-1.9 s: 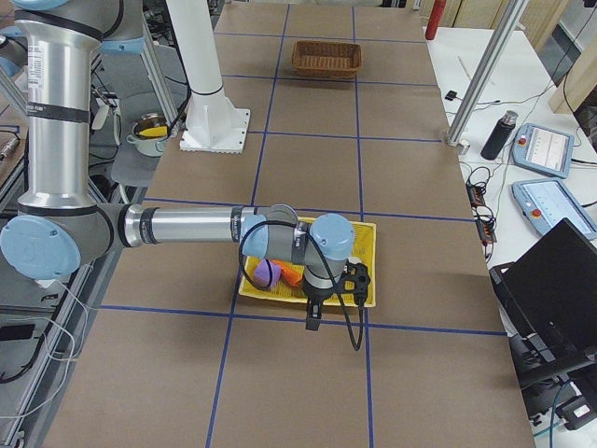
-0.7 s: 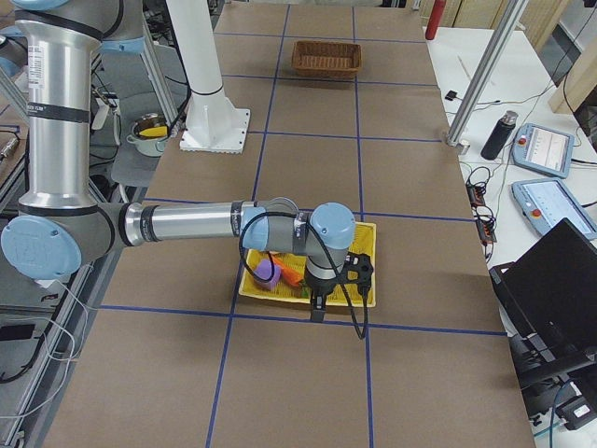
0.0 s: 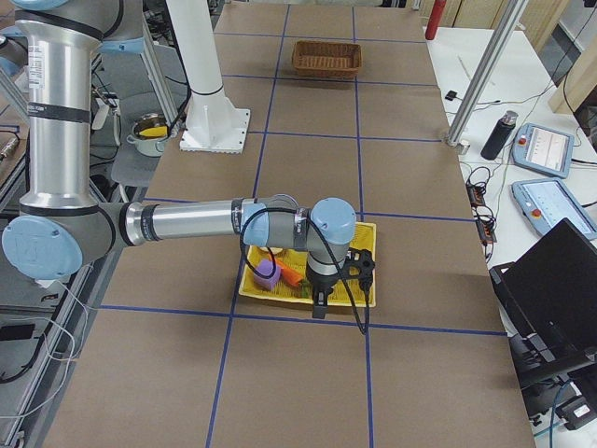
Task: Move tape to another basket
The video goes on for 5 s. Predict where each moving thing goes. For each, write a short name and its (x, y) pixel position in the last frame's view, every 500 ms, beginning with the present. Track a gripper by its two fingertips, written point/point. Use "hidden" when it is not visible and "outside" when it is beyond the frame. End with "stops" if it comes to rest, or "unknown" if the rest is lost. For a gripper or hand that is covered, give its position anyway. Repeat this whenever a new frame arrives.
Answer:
robot's right gripper: (318, 280)/(317, 313) (319, 278)/(318, 311) (321, 275)/(321, 308) (329, 262)/(331, 294) (335, 244)/(342, 274) (333, 226)/(342, 253) (324, 223)/(335, 247) (320, 222)/(335, 243) (319, 226)/(339, 244) (318, 231)/(340, 247) (316, 237)/(338, 252)

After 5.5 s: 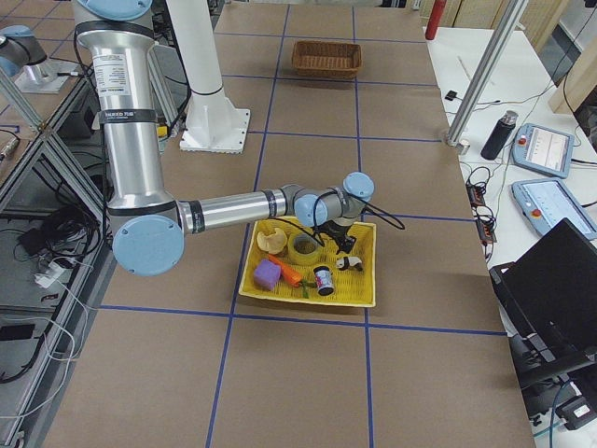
yellow tape roll: (304, 247) (304, 247) (304, 247) (304, 247) (304, 244) (305, 240) (309, 234) (325, 218) (337, 168) (346, 114) (342, 95)
robot's right gripper: (314, 236)/(335, 252) (310, 237)/(331, 252) (308, 241)/(327, 255) (310, 247)/(321, 255) (312, 249)/(319, 254) (315, 247)/(320, 251) (319, 241)/(324, 245) (333, 220)/(337, 225) (346, 163)/(348, 169) (340, 116)/(341, 122) (338, 102)/(339, 107)

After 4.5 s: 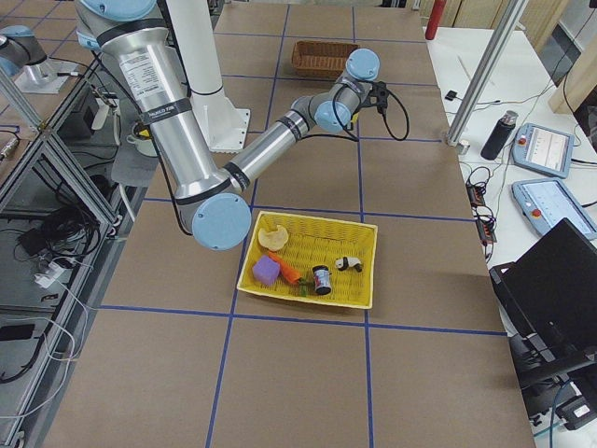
yellow tape roll: (346, 116) (342, 97) (338, 78) (332, 64) (326, 60) (322, 57) (319, 54) stops
robot's left gripper: outside outside outside outside (358, 13)/(366, 2) (348, 24)/(363, 11) (343, 27)/(356, 9) (339, 39)/(350, 21) (330, 51)/(341, 33) (322, 52)/(333, 35) (320, 49)/(329, 34)
robot's right gripper: (341, 118)/(342, 124) (339, 102)/(339, 108) (336, 90)/(335, 96) (331, 79)/(330, 85) (327, 73)/(327, 79) (316, 71)/(315, 77) (314, 67)/(314, 73) stops

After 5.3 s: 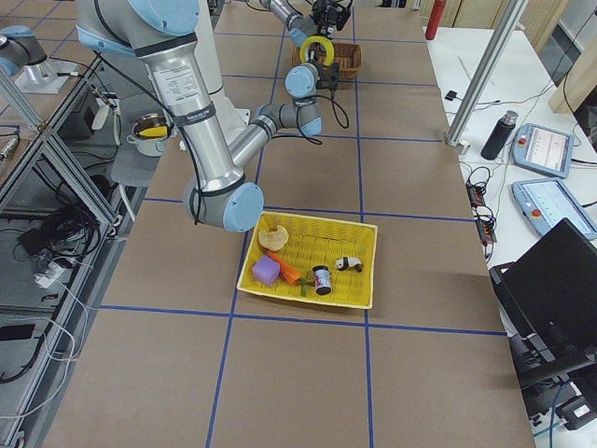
yellow tape roll: (317, 52) (316, 52) (315, 51) (316, 52) (316, 52) (318, 53) (321, 55) (338, 45) (355, 35) (362, 24) (351, 24)
robot's left gripper: (320, 50)/(327, 38) (320, 48)/(325, 40) (320, 47)/(324, 41) (321, 47)/(324, 42) (321, 46)/(324, 42) (322, 47)/(325, 42) (325, 47)/(328, 42) (346, 43)/(348, 39) (368, 37)/(370, 35) (363, 21)/(364, 22) (348, 22)/(348, 25)
robot's right gripper: (315, 65)/(314, 71) (314, 65)/(313, 71) (313, 64)/(313, 70) (317, 54)/(315, 72) (317, 50)/(315, 76) (316, 58)/(313, 84) (333, 81)/(333, 108) (369, 104)/(371, 132) (392, 137)/(397, 164) (393, 181)/(402, 205) (374, 217)/(387, 240)

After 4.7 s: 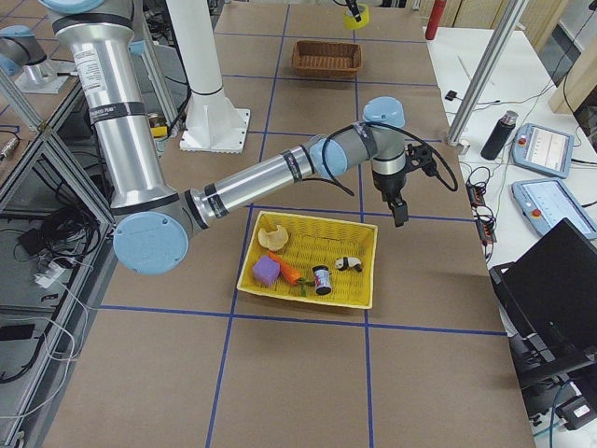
yellow tape roll: (356, 17) (347, 31) (337, 45) (332, 54) (326, 60) stops
robot's left gripper: (356, 19)/(357, 21) (340, 32)/(340, 35) (334, 49)/(335, 52) (332, 55)/(333, 58) (330, 55)/(332, 63) (338, 33)/(337, 46) outside/(351, 6) outside outside stops
robot's right gripper: (387, 200)/(399, 224) (365, 222)/(377, 246) (355, 220)/(363, 246) (355, 215)/(364, 241) (351, 218)/(358, 245) (350, 219)/(356, 246) (348, 226)/(352, 254) (328, 252)/(328, 283) (314, 266)/(313, 299) (315, 273)/(314, 306) (314, 276)/(313, 309)

